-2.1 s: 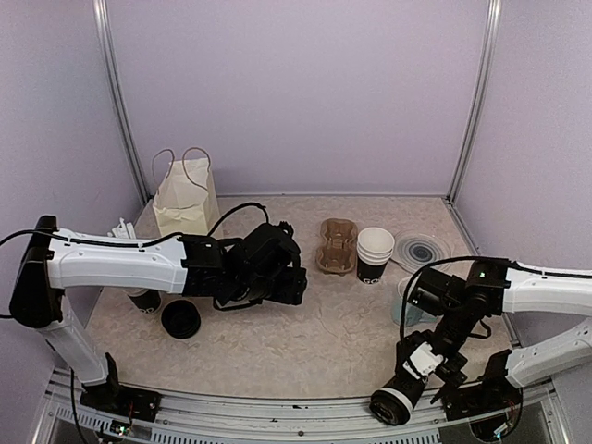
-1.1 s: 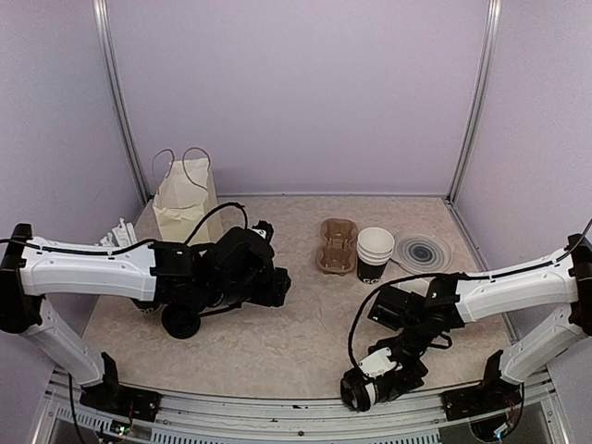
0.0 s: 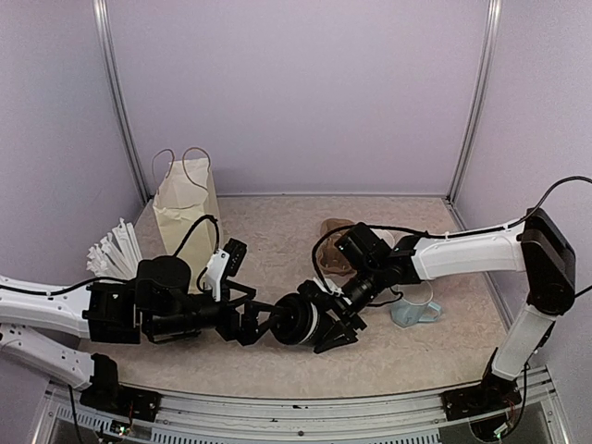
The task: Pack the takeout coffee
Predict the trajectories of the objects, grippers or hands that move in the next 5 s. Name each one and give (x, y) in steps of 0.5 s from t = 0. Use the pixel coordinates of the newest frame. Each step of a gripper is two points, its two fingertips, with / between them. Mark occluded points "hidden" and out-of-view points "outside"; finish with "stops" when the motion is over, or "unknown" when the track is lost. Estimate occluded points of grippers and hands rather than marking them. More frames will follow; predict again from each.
black lidded coffee cup: (302, 319) (293, 322) (290, 332) (292, 340) (301, 336) (308, 332) (314, 327) (323, 323) (328, 323) stops
robot's left gripper: (256, 294)/(284, 312) (264, 303)/(291, 321) (271, 320)/(295, 335) (277, 330)/(301, 345) (290, 326)/(313, 340) (291, 324)/(315, 337) (301, 316)/(329, 327) (307, 307)/(340, 319) (312, 292)/(349, 305) (271, 287)/(299, 285) (300, 301)/(324, 298)
robot's right gripper: (315, 351)/(297, 325) (303, 352)/(284, 327) (297, 361)/(281, 336) (295, 370)/(275, 339) (311, 363)/(290, 332) (331, 338)/(311, 304) (356, 331)/(336, 294) (366, 330)/(349, 294) (369, 333)/(354, 298) (356, 303)/(356, 289) (352, 303)/(354, 296)

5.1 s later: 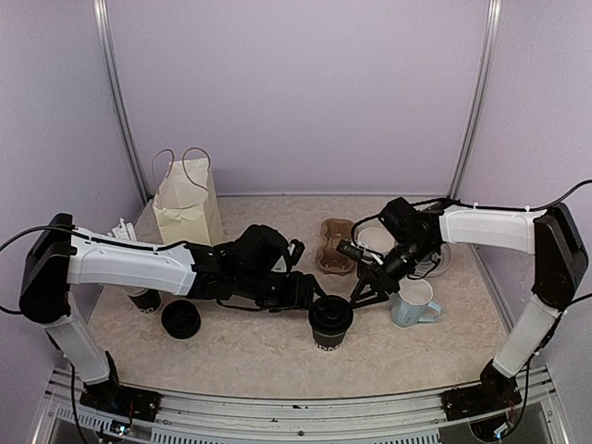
robot's left gripper: (303, 303)/(326, 300) (311, 307)/(329, 305) (312, 309)/(327, 306) (308, 295)/(334, 296) (282, 301)/(298, 299) (293, 310)/(304, 307) (296, 312)/(306, 310) (300, 313)/(308, 311) (301, 293)/(319, 293) (262, 245)/(297, 246) (250, 243)/(284, 244)
robot's right gripper: (352, 305)/(354, 298) (350, 312)/(351, 308) (346, 310)/(349, 310) (349, 307)/(348, 303) (344, 301)/(345, 295) (344, 302)/(346, 298) (341, 306)/(343, 302) (341, 308)/(344, 305) (345, 289)/(349, 279) (353, 293)/(344, 255) (337, 332)/(323, 296)

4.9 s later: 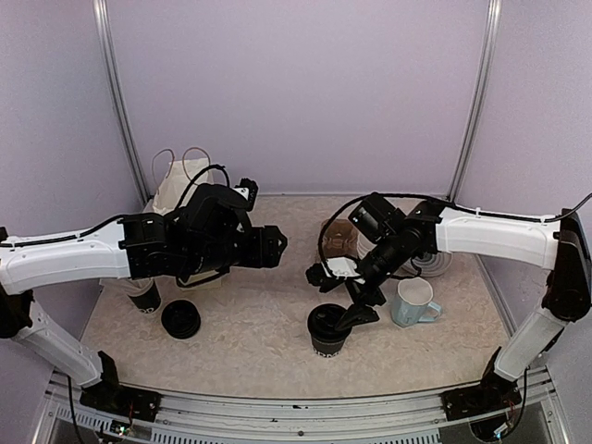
black lidded coffee cup: (329, 330) (325, 327) (315, 312) (300, 275) (288, 244) stops
open black paper cup: (375, 250) (375, 250) hidden hidden (375, 250) (375, 250) (375, 250) (375, 248) (376, 245) (378, 244) (380, 234)
stack of black paper cups: (373, 258) (373, 258) (373, 258) (373, 258) (373, 258) (373, 258) (373, 258) (373, 256) (374, 254) (376, 252) (377, 243)
robot's left gripper: (251, 241)/(285, 242) (247, 248)/(281, 249) (241, 244)/(274, 243) (219, 237)/(251, 232) (222, 240)/(254, 236) (225, 243)/(257, 240) (234, 245)/(266, 244) (235, 246)/(267, 245) stops
robot's right gripper: (337, 328)/(323, 291) (337, 339)/(322, 306) (307, 308)/(301, 279) (287, 245)/(295, 225) (285, 245)/(296, 224) (313, 218)/(321, 199) (361, 256)/(367, 241) (368, 251)/(370, 246) (374, 247)/(375, 245) (376, 246)/(378, 243) (378, 236)/(378, 236)

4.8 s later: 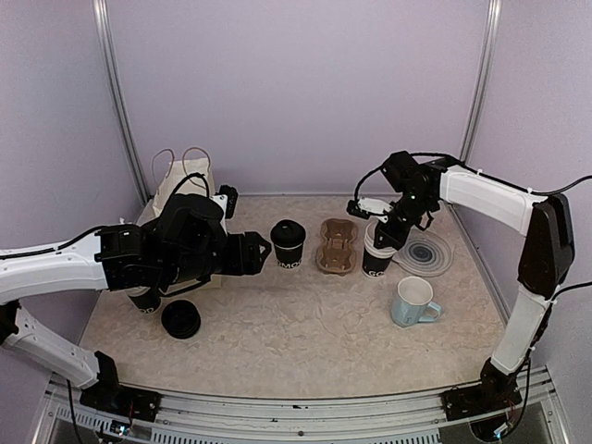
open black paper cup: (380, 242) (381, 219) (385, 227) (388, 234) (388, 246) (389, 248) (394, 239) (393, 230) (382, 225) (372, 219) (362, 219)
stack of black paper cups: (377, 251) (377, 228) (381, 236) (383, 243) (383, 256) (384, 258) (390, 247) (390, 241) (381, 250) (375, 257) (371, 259)
robot's left gripper: (238, 248)/(270, 248) (240, 250)/(272, 251) (274, 249)/(306, 248) (351, 245)/(372, 237) (366, 259)/(382, 249) (369, 256)/(382, 245) (373, 245)/(385, 236) (373, 241)/(385, 232) (377, 237)/(388, 228) (344, 257)/(358, 250) (341, 251)/(360, 244)
robot's right gripper: (377, 245)/(378, 244) (381, 217)/(382, 217) (389, 220)/(389, 219) (390, 231)/(390, 231) (390, 245)/(391, 245) (389, 246)/(389, 245) (392, 235)/(392, 235) (392, 232)/(392, 232) (395, 227)/(396, 227) (385, 220)/(384, 220) (379, 215)/(379, 215)

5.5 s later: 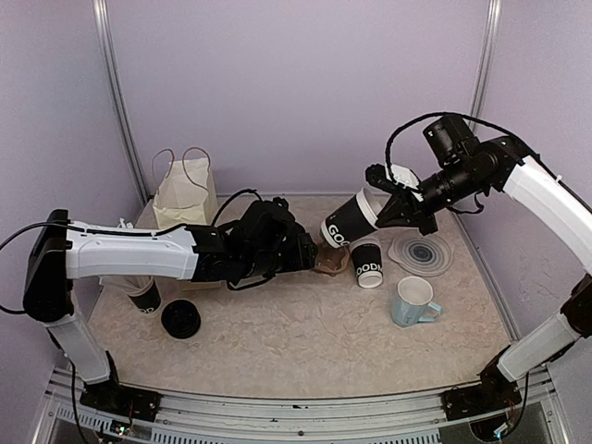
open black paper cup: (352, 218) (337, 267) (320, 305) (301, 304) stops
stack of black paper cups: (366, 260) (366, 260) (366, 260) (366, 260) (366, 260) (366, 262) (365, 273) (358, 272) (370, 240) (383, 229) (386, 230)
robot's left gripper: (288, 255)/(317, 250) (262, 275)/(294, 275) (212, 225)/(242, 214) (208, 229)/(238, 218) (214, 232)/(244, 223) (218, 237)/(249, 229) (221, 239)/(252, 232) (221, 239)/(252, 233) (222, 241)/(254, 235) (226, 242)/(258, 237) (226, 247)/(258, 243)
robot's right gripper: (378, 223)/(378, 223) (364, 260)/(364, 259) (336, 309)/(336, 308) (324, 298)/(318, 280) (357, 225)/(358, 209) (368, 241)/(369, 231) (373, 260)/(372, 254) (376, 265)/(375, 264) (384, 240)/(384, 239) (399, 226)/(399, 226) (392, 234)/(392, 233)

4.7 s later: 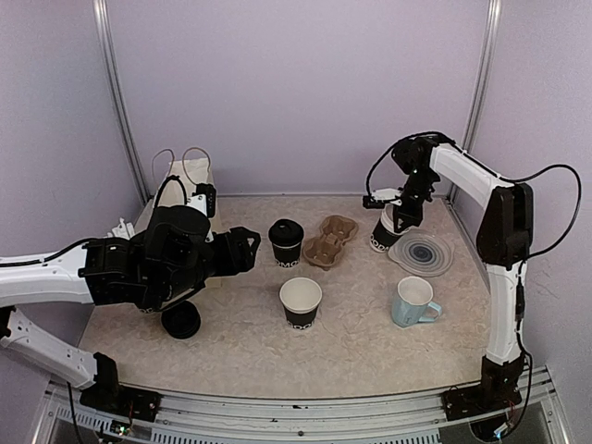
black plastic lid: (181, 318) (181, 318) (181, 318) (181, 318) (181, 318) (181, 318) (184, 309) (192, 297) (201, 299) (205, 301) (205, 301)
black plastic lid: (181, 322) (181, 322) (181, 322) (181, 322) (181, 322) (181, 322) (181, 322) (178, 324) (169, 330) (165, 333) (165, 333)
robot's left gripper: (226, 243)/(258, 237) (227, 248)/(259, 244) (220, 280)/(249, 279) (182, 312)/(202, 312) (187, 314)/(200, 314) (195, 319)/(202, 320) (194, 320)/(196, 320) (230, 285)/(231, 285) (236, 279)/(239, 279) (174, 331)/(192, 333) (178, 335)/(189, 336)
robot's right gripper: (397, 232)/(397, 231) (390, 233)/(390, 223) (384, 227)/(386, 210) (363, 229)/(369, 206) (364, 233)/(368, 208) (361, 241)/(363, 219) (360, 247)/(362, 225) (360, 239)/(359, 218) (357, 238)/(354, 217) (353, 249)/(348, 228) (353, 252)/(347, 230)

